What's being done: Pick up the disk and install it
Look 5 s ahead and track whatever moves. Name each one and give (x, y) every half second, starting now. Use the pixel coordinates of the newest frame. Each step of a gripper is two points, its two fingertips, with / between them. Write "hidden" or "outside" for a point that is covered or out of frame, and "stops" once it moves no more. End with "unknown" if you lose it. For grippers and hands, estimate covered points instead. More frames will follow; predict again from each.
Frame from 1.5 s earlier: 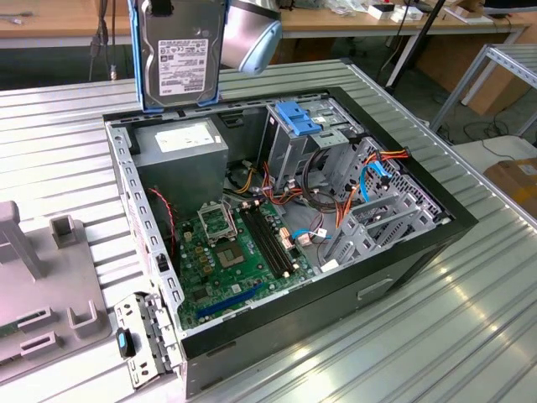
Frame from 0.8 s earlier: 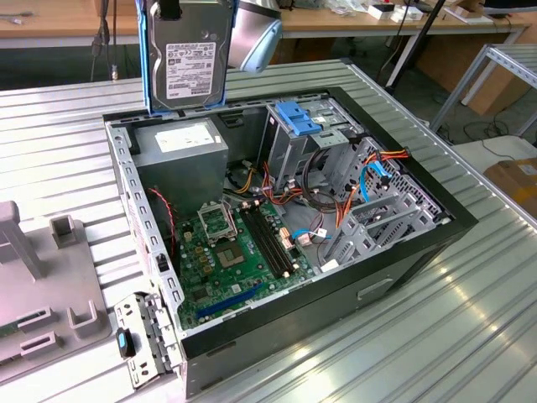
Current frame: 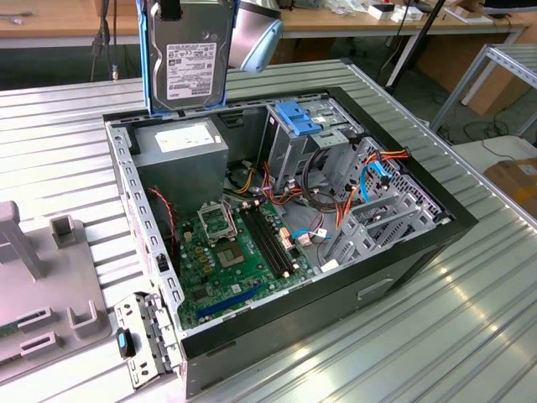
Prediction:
hard disk in blue caddy: (187, 49) (191, 52) (194, 55) (197, 58) (201, 62) (208, 69) (217, 78) (223, 85) (231, 97) (239, 106) (243, 114)
gripper: (162, 7)/(170, 19) (163, 8)/(171, 20) (163, 8)/(171, 20) (163, 8)/(171, 20) (177, 18)/(186, 32) (182, 24)/(191, 38) (191, 35)/(201, 49) (198, 44)/(209, 59) (209, 57)/(220, 73) (213, 62)/(225, 79) (219, 70)/(231, 88)

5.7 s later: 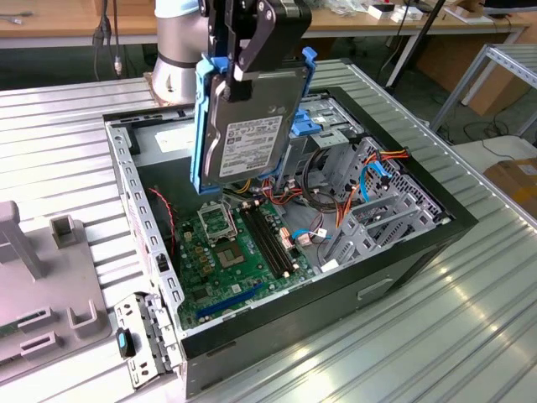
hard disk in blue caddy: (251, 124) (257, 132) (260, 135) (261, 137) (263, 138) (266, 141) (271, 146) (276, 151) (283, 155) (294, 153) (306, 151)
gripper: (225, 78)/(238, 96) (233, 87)/(246, 106) (237, 93)/(250, 112) (237, 93)/(250, 113) (238, 94)/(251, 113) (241, 97)/(254, 117) (242, 99)/(256, 119) (246, 102)/(260, 122) (258, 111)/(273, 132) (276, 108)/(291, 129) (290, 106)/(306, 126)

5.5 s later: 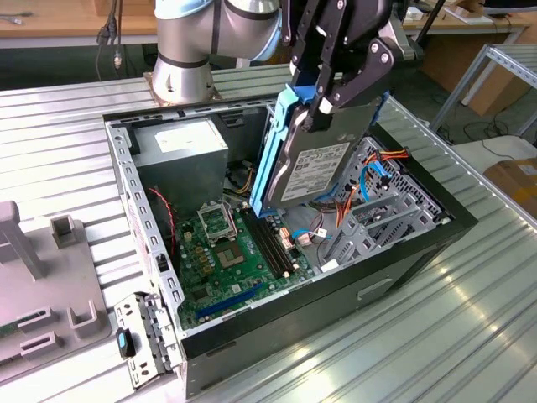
hard disk in blue caddy: (318, 149) (321, 152) (327, 157) (338, 158) (356, 152) (373, 148) (389, 144) (406, 140) (410, 143) (414, 145) (418, 148)
gripper: (299, 106)/(314, 126) (304, 107)/(319, 127) (309, 113)/(324, 133) (321, 115)/(337, 136) (346, 111)/(362, 130) (373, 105)/(390, 123) (388, 102)/(405, 120) (404, 99)/(420, 116) (415, 99)/(432, 116) (423, 103)/(440, 120) (421, 107)/(438, 124)

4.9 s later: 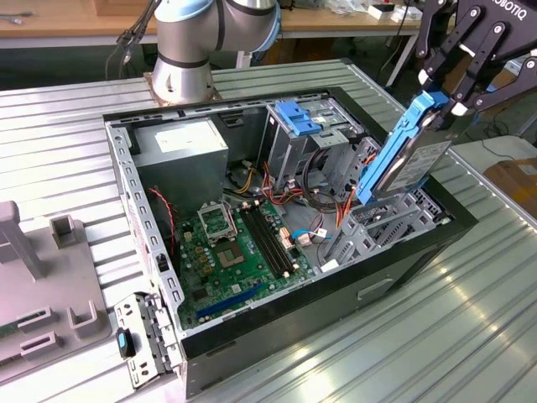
hard disk in blue caddy: (418, 147) (420, 151) (422, 153) (422, 154) (421, 156) (421, 157) (420, 158) (420, 159) (419, 159) (418, 160) (415, 164)
gripper: (421, 107)/(438, 124) (427, 109)/(444, 126) (427, 112)/(444, 130) (429, 113)/(446, 131) (429, 117)/(446, 135) (429, 118)/(446, 136) (427, 120)/(443, 138) (427, 121)/(443, 138) (426, 121)/(443, 139) (425, 124)/(441, 142) (423, 127)/(439, 145)

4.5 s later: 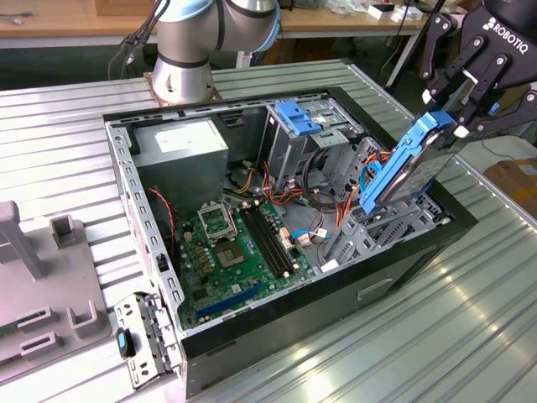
hard disk in blue caddy: (418, 160) (415, 164) (412, 167) (408, 172) (404, 177) (401, 181) (399, 184) (394, 190) (389, 195) (385, 200) (380, 206)
gripper: (425, 124)/(441, 142) (423, 127)/(439, 145) (419, 133)/(434, 151) (418, 133)/(434, 151) (413, 143)/(428, 160) (407, 151)/(422, 169) (404, 155)/(419, 172) (399, 163)/(413, 180) (396, 168)/(410, 184) (391, 175)/(404, 192) (385, 184)/(398, 200)

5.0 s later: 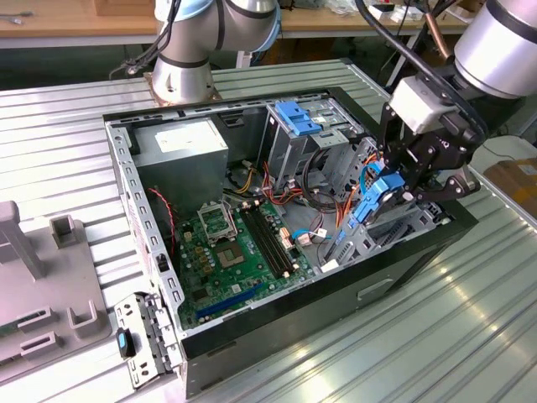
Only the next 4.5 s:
hard disk in blue caddy: (380, 206) (380, 207) (379, 207) (378, 208) (381, 207) (383, 205) (386, 203) (390, 198) (396, 191) (399, 187)
gripper: (385, 184)/(398, 200) (383, 187)/(395, 203) (382, 187)/(395, 204) (382, 185)/(397, 206) (382, 185)/(397, 206) (383, 187)/(395, 204) (388, 180)/(401, 196) (398, 165)/(412, 182) (406, 153)/(420, 170) (406, 154)/(420, 171)

